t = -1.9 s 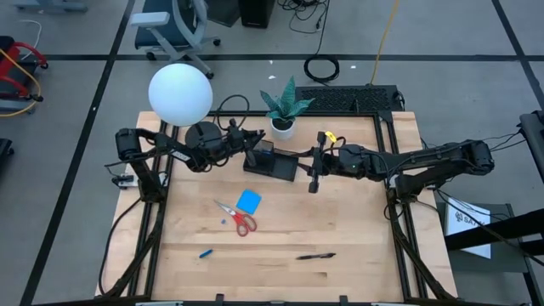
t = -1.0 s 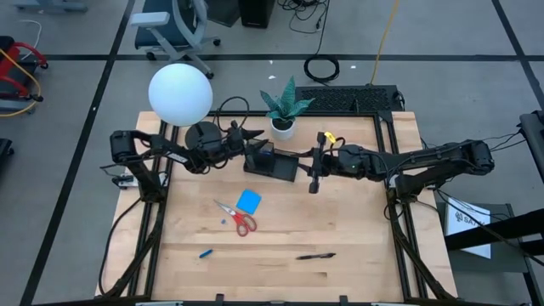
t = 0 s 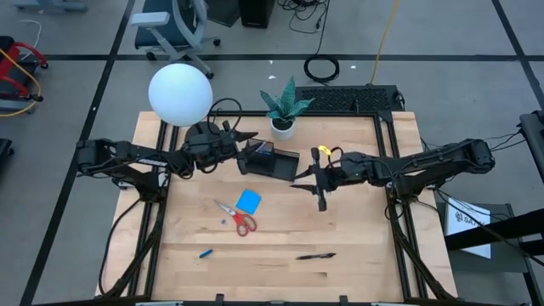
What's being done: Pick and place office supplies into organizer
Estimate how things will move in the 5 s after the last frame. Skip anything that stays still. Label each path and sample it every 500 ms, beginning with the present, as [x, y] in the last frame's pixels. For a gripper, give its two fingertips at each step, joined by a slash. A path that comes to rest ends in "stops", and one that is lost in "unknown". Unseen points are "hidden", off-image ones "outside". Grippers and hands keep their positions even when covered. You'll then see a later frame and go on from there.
robot's right gripper: [290, 184]/[289, 179] [298, 198]/[298, 193] [314, 220]/[313, 216] [325, 241]/[325, 237] [321, 253]/[321, 249] [314, 255]/[313, 250] [307, 260]/[307, 255] [309, 260]/[308, 256] [316, 254]/[316, 250] stops

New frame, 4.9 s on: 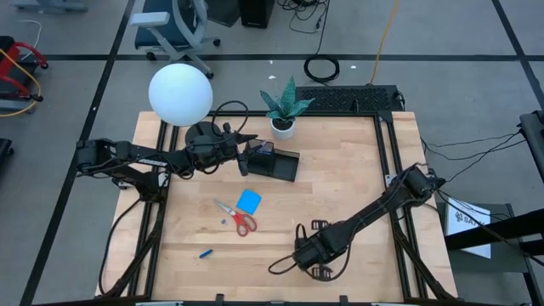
black pen: hidden hidden hidden hidden hidden hidden [298, 212] [280, 198] stops
robot's left gripper: [258, 136]/[262, 146] [258, 136]/[262, 146] [258, 136]/[262, 146] [258, 136]/[262, 146] [258, 136]/[262, 146] [258, 136]/[262, 146] [260, 140]/[263, 150] [265, 158]/[265, 169] [266, 178]/[262, 190] [269, 192]/[264, 205] [270, 192]/[266, 204]
robot's right gripper: [317, 255]/[317, 251] [315, 264]/[316, 260] [317, 265]/[318, 261] [326, 259]/[326, 258] [323, 253]/[323, 252] [313, 234]/[313, 233] [298, 213]/[298, 212] [280, 198]/[280, 197] stops

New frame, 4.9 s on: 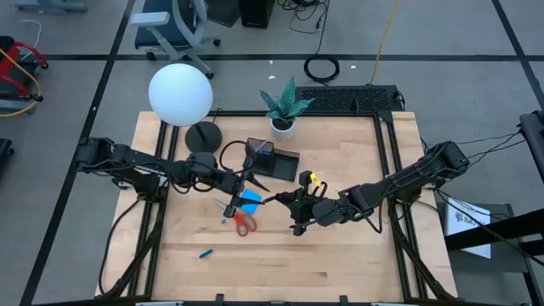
robot's left gripper: [270, 191]/[265, 204] [280, 195]/[276, 207] [279, 201]/[277, 204] [279, 197]/[279, 199] [282, 196]/[281, 198] stops
robot's right gripper: [277, 196]/[277, 196] [276, 197]/[277, 196] [277, 197]/[277, 197] [286, 195]/[287, 194] [293, 211]/[290, 208] [286, 213]/[282, 216] [278, 209]/[274, 215] [264, 205]/[261, 209] [264, 207]/[264, 207] [267, 211]/[267, 211] [273, 206]/[273, 206]

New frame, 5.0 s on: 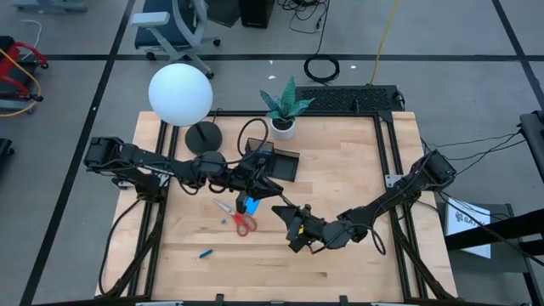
black pen: [283, 197] [284, 199] [283, 201] [278, 213] [273, 226] [272, 231] [273, 227] [276, 222] [286, 207] [291, 182] [287, 167]
robot's left gripper: [283, 192]/[282, 194] [283, 193]/[282, 195] [282, 192]/[282, 194] [278, 203]/[277, 205] [273, 225]/[271, 227] [272, 227]/[271, 229] [274, 222]/[273, 224] [278, 211]/[274, 218] [278, 188]/[275, 198] [265, 158]/[266, 171] [265, 155]/[267, 167]
robot's right gripper: [273, 206]/[273, 206] [281, 210]/[281, 210] [285, 216]/[282, 218] [291, 236]/[288, 240] [281, 234]/[277, 240] [273, 229]/[269, 234] [271, 234]/[271, 235] [273, 231]/[273, 231] [283, 215]/[282, 215] [289, 183]/[289, 181] [284, 161]/[285, 159]

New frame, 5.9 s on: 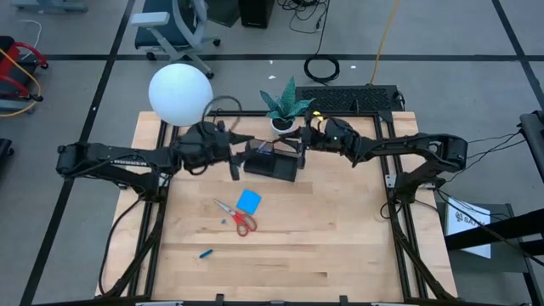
black pen: [278, 140] [272, 143] [268, 146] [267, 148] stops
robot's left gripper: [255, 138]/[259, 150] [242, 136]/[244, 147] [242, 135]/[244, 146] [242, 136]/[244, 147] [242, 140]/[245, 150] [245, 163]/[244, 175] [248, 197]/[245, 209] [245, 226]/[240, 237] [242, 229]/[238, 240] [242, 226]/[239, 237] [241, 230]/[241, 231]
robot's right gripper: [278, 137]/[278, 135] [270, 137]/[270, 136] [266, 142]/[266, 140] [266, 141]/[268, 134] [276, 142]/[277, 134] [277, 147]/[278, 139] stops

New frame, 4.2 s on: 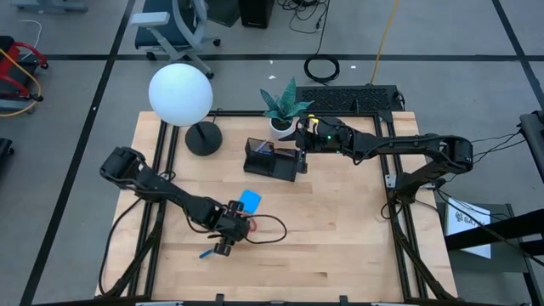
red-handled scissors: [238, 218] [238, 218] [236, 218] [244, 228] [251, 233] stops
robot's left gripper: [242, 228]/[238, 238] [242, 227]/[240, 235] [241, 231]/[241, 232] [244, 235]/[244, 235] [244, 233]/[244, 233] [249, 244]/[247, 248] [254, 242]/[250, 248] [254, 240]/[250, 246] [255, 245]/[252, 250] [256, 247]/[252, 252] [254, 249]/[253, 250]
robot's right gripper: [277, 147]/[278, 140] [277, 147]/[278, 140] [277, 147]/[278, 140] [278, 148]/[278, 140] [285, 166]/[284, 157] stops

